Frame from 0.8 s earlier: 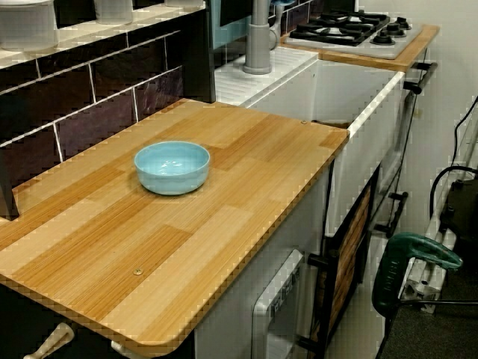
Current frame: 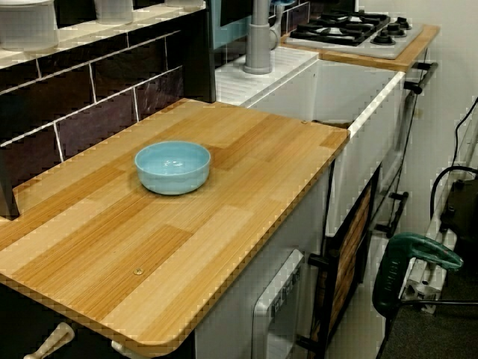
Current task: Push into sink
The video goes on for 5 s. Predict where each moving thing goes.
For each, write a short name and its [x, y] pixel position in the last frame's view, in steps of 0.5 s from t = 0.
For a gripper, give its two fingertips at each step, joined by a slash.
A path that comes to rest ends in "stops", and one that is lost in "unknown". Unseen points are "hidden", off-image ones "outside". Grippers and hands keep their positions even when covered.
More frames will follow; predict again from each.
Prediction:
light blue bowl: [173, 168] [173, 168] [173, 168] [173, 168] [173, 168] [173, 168] [173, 168] [173, 168] [204, 155] [243, 139] [282, 122]
black robot gripper: outside outside [151, 104]/[181, 94] [155, 111]/[184, 101] [162, 123]/[189, 113] [168, 136]/[194, 124] [175, 148]/[199, 136] [181, 162]/[203, 151] [213, 153]/[234, 144] [251, 139]/[271, 132] [289, 125]/[308, 120]

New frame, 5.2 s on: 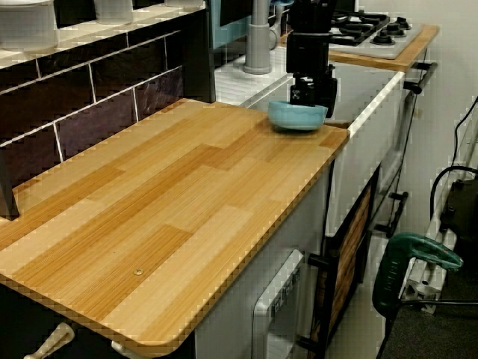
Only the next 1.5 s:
light blue bowl: [297, 116] [314, 108] [318, 111] [322, 114]
black robot gripper: [305, 120]/[323, 115] [318, 112]/[339, 113] [323, 113]/[346, 113] [326, 114]/[352, 113]

